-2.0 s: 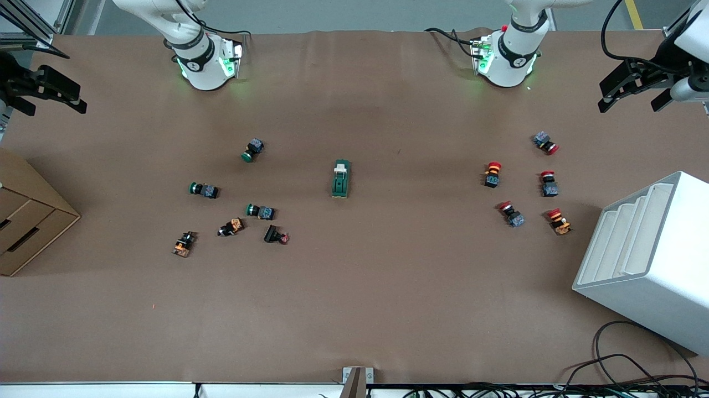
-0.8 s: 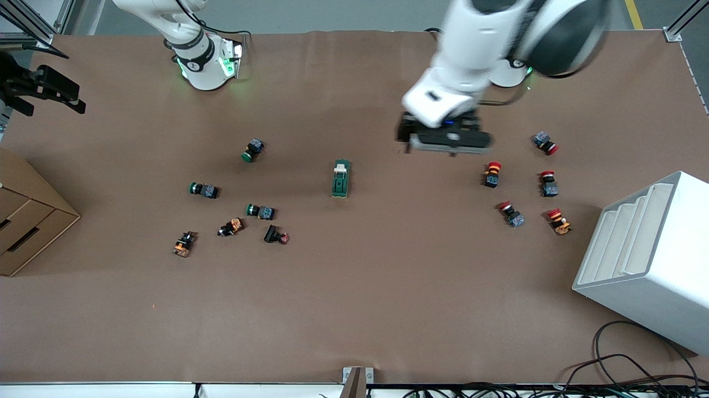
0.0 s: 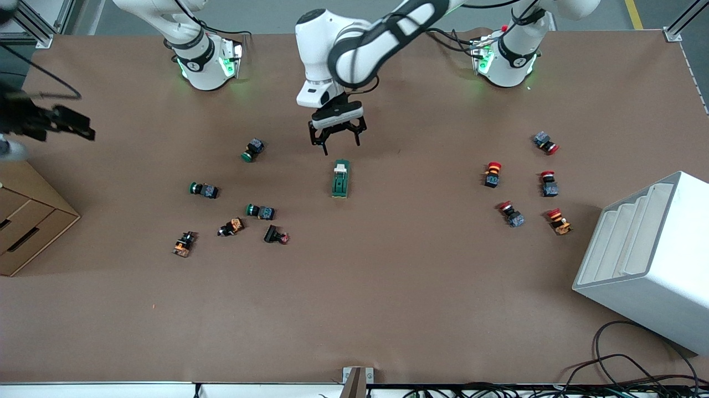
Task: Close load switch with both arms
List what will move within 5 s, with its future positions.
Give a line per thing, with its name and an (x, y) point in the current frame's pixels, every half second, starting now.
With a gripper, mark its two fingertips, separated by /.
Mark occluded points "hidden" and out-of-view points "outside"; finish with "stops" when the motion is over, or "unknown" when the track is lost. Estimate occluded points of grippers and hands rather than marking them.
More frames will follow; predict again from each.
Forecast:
robot's right gripper: (48, 137)/(93, 137) (111, 156)/(148, 162) (209, 162)/(239, 178) (299, 156)/(322, 174) (329, 159)/(349, 177) (333, 163)/(352, 180) (336, 166)/(355, 182) (337, 167)/(356, 184) (337, 168)/(354, 187) (338, 183)/(355, 202) (340, 187)/(356, 207)

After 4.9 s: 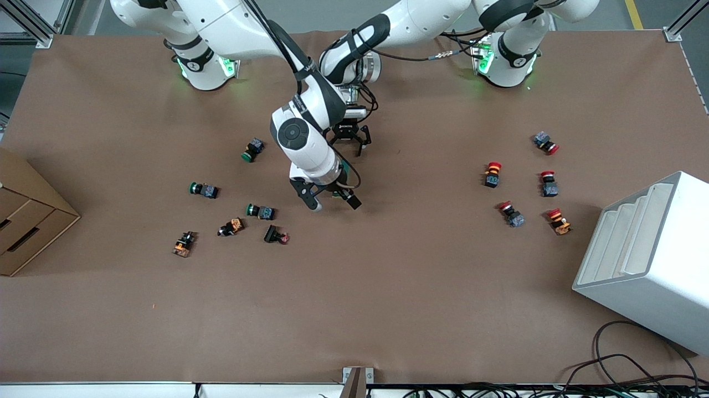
robot's left gripper: (333, 159)/(359, 158) (333, 159)/(359, 159) (332, 161)/(358, 160) (332, 163)/(358, 162) (317, 162)/(346, 155) (361, 169)/(399, 157) (473, 164)/(521, 157) (574, 135)/(624, 137) (586, 109)/(637, 110) (593, 98)/(645, 100) (617, 100)/(671, 105)
robot's right gripper: (340, 186)/(356, 205) (338, 194)/(355, 213) (334, 198)/(352, 216) (258, 209)/(285, 222) (140, 199)/(176, 205) (92, 185)/(131, 189) (81, 183)/(122, 185) (78, 176)/(119, 178) (61, 163)/(104, 165) (61, 156)/(104, 159) (61, 153)/(105, 155)

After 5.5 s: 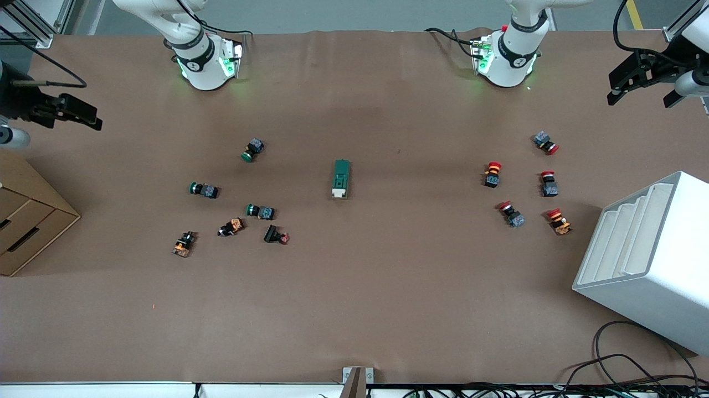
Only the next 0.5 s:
robot's right gripper: (55, 124)/(99, 126) (44, 113)/(89, 116)

